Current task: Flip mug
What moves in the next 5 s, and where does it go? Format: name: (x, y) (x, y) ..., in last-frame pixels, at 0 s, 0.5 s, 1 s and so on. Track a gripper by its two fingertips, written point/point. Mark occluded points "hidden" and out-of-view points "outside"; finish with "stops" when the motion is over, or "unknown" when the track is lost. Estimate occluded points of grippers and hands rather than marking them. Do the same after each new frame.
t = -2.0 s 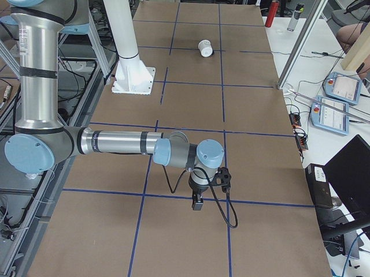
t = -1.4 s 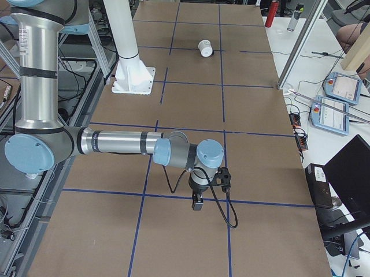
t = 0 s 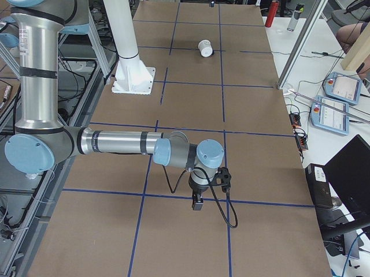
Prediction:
white mug: (205, 48) (205, 48) (205, 48) (205, 48) (205, 48) (204, 48) (204, 48) (207, 49) (210, 50) (212, 55) (213, 63)
robot's left gripper: (208, 9)/(210, 10) (208, 22)/(212, 21) (207, 32)/(211, 27) (203, 41)/(207, 34) (202, 48)/(205, 41) (202, 50)/(204, 44) (203, 45)/(203, 44) (205, 41)/(205, 41) (209, 46)/(209, 45) (213, 56)/(214, 55) (213, 64)/(213, 64)

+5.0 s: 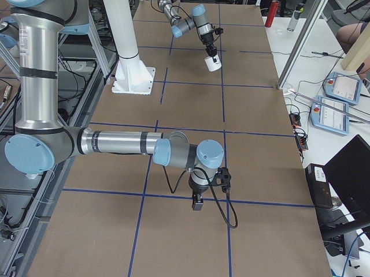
white mug: (213, 63) (210, 68) (208, 74) (208, 76) (207, 78) stops
robot's left gripper: (213, 64)/(213, 64) (210, 74)/(210, 74) (208, 79)/(209, 79) (209, 82)/(209, 82) (207, 83)/(208, 84) (206, 80)/(209, 85) (206, 70)/(212, 77) (212, 48)/(217, 54) (222, 27)/(226, 32) (226, 4)/(227, 10) outside

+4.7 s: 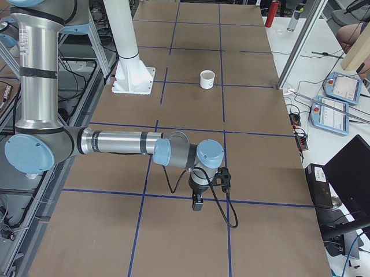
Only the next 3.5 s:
robot's left gripper: outside/(224, 0) outside outside outside outside outside outside outside

